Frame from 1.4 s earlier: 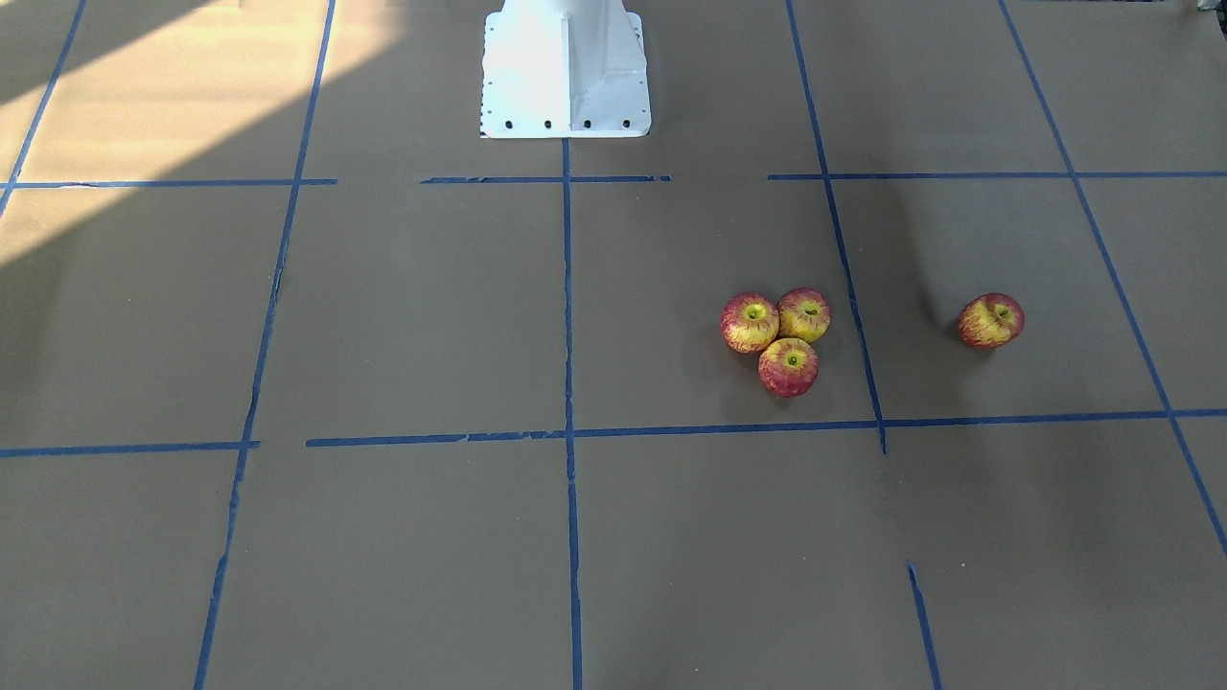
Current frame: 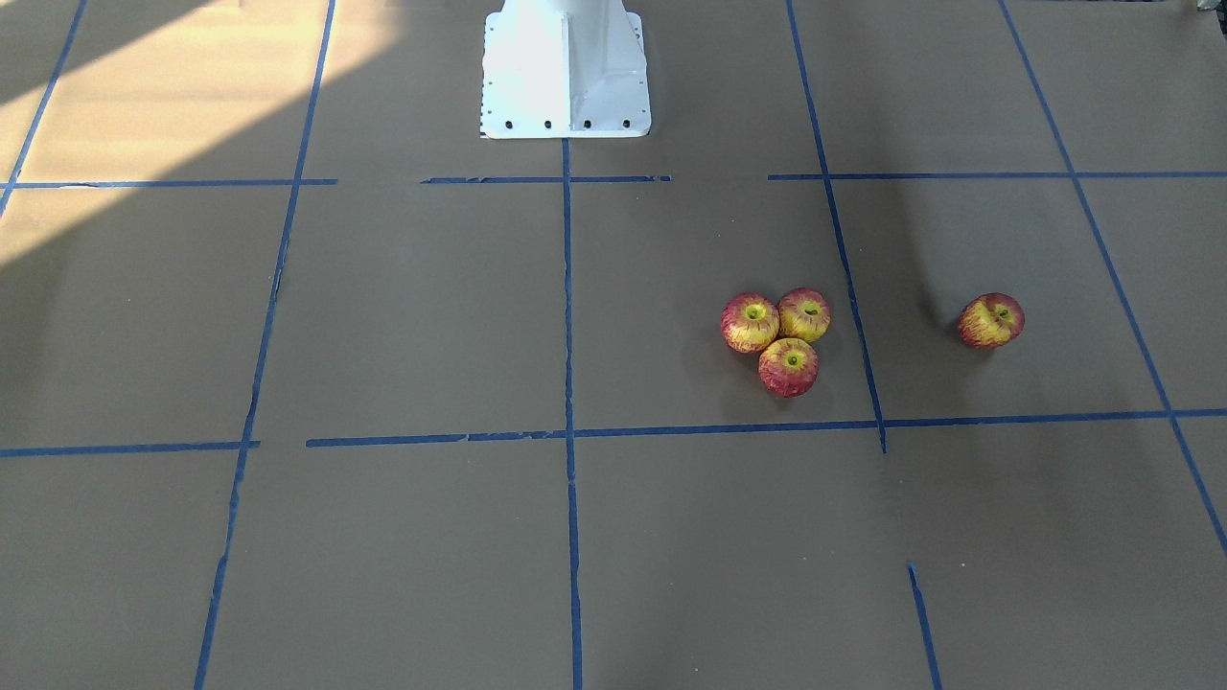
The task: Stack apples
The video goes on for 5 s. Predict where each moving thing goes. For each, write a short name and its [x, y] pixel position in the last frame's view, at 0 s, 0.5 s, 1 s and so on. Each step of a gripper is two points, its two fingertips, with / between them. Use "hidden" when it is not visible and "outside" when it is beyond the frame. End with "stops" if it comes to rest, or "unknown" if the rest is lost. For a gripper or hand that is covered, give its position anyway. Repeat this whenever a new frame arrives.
red-yellow apple: [991, 322] [991, 322] [991, 322] [991, 322] [991, 322] [991, 322] [991, 322] [983, 321] [958, 319] [862, 312] [807, 310]
robot's left gripper: outside [1218, 247]/[1158, 238] [1092, 277]/[1035, 280] [1055, 297]/[999, 302] [1037, 312]/[982, 318] [1025, 315]/[969, 322] [1018, 315]/[964, 322] [1007, 320]/[955, 326] [981, 315]/[937, 318] [884, 300]/[840, 308] [808, 306]/[762, 316]

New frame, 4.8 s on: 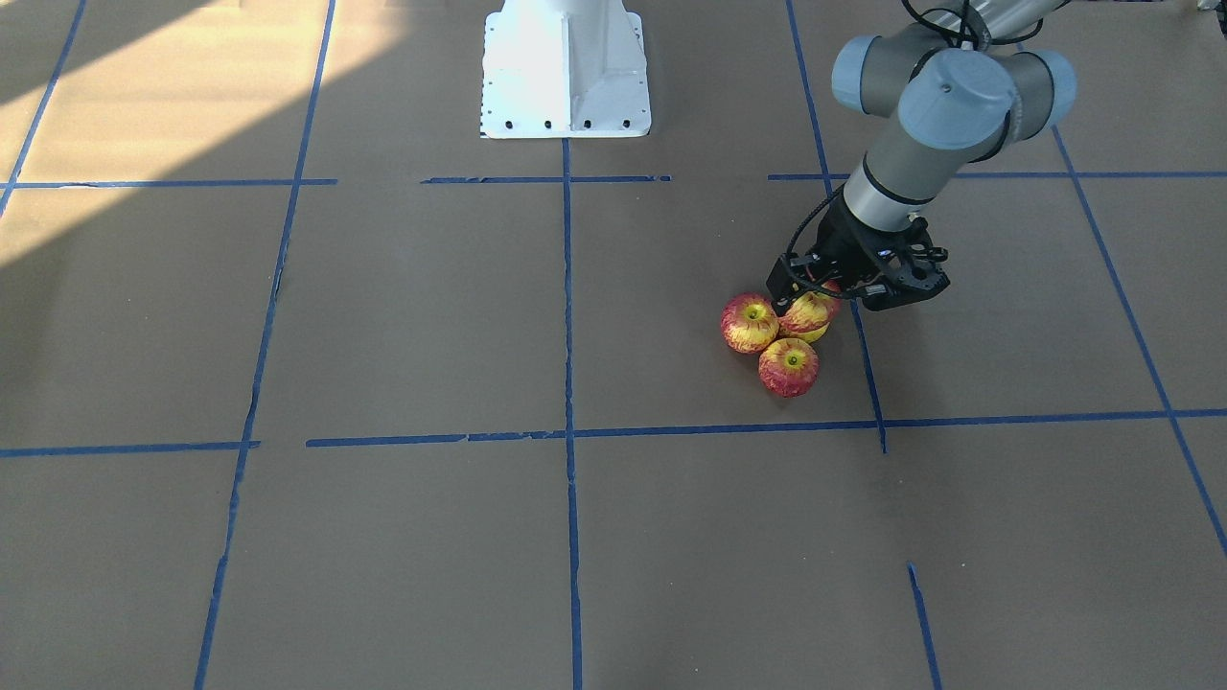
robot's left gripper: [825, 302]/[779, 312] [806, 309]/[759, 320] [809, 313]/[762, 324] [815, 309]/[756, 323] [829, 308]/[767, 320] [974, 316]/[901, 320] [1195, 300]/[1112, 292] outside outside outside outside

